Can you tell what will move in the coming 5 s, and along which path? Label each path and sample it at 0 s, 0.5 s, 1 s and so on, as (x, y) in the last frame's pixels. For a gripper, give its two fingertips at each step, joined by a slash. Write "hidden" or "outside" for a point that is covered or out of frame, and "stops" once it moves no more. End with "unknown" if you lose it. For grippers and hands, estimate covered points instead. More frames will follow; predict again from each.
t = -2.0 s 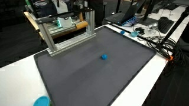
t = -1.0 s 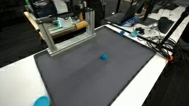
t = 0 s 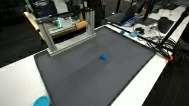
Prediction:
gripper: outside/(84, 0) (74, 2)/(85, 2) (75, 8)/(84, 7) (75, 8)/(83, 7) (76, 8)/(84, 6) (77, 8)/(84, 7) (77, 8)/(83, 7) (77, 9)/(83, 7) (75, 9)/(83, 7) (77, 9)/(83, 8) (75, 8)/(85, 7)

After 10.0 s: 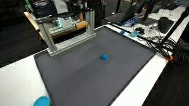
wooden roller with handle: (82, 23) (82, 23) (82, 23) (81, 22) (82, 22) (84, 21) (90, 23) (99, 31) (102, 34) (104, 37) (106, 41)
gripper: (77, 9)/(84, 9) (76, 9)/(83, 8) (77, 10)/(82, 9) (75, 7)/(82, 7) (77, 7)/(82, 7) (79, 5)/(84, 5) (83, 1)/(90, 1) (98, 14)/(104, 14) (100, 16)/(106, 16) (105, 22)/(110, 22) (105, 26)/(111, 25)

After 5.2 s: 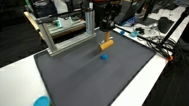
wooden roller with handle: (107, 42) (106, 46) (106, 49) (105, 50) (105, 50) (105, 51) (104, 51) (105, 52) (106, 56) (106, 57) (107, 54)
gripper: (106, 27)/(111, 25) (106, 33)/(111, 31) (104, 36)/(109, 34) (103, 37)/(108, 35) (103, 37)/(109, 35) (102, 37)/(108, 36) (102, 39)/(108, 37) (102, 39)/(108, 38) (103, 43)/(109, 41) (104, 45)/(110, 43) (105, 39)/(111, 38)

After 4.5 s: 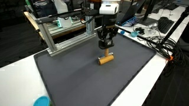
wooden roller with handle: (106, 57) (107, 53) (106, 53) (106, 53) (106, 54) (106, 56) (106, 55) (105, 53) (104, 51) (104, 52) (104, 53)
gripper: (104, 45)/(110, 43) (104, 39)/(110, 38) (103, 40)/(108, 38) (102, 40)/(108, 38) (104, 42)/(109, 41) (104, 44)/(109, 42) (103, 40)/(109, 38) (101, 38)/(107, 36) (101, 38)/(106, 37) (102, 40)/(107, 38) (102, 41)/(107, 39)

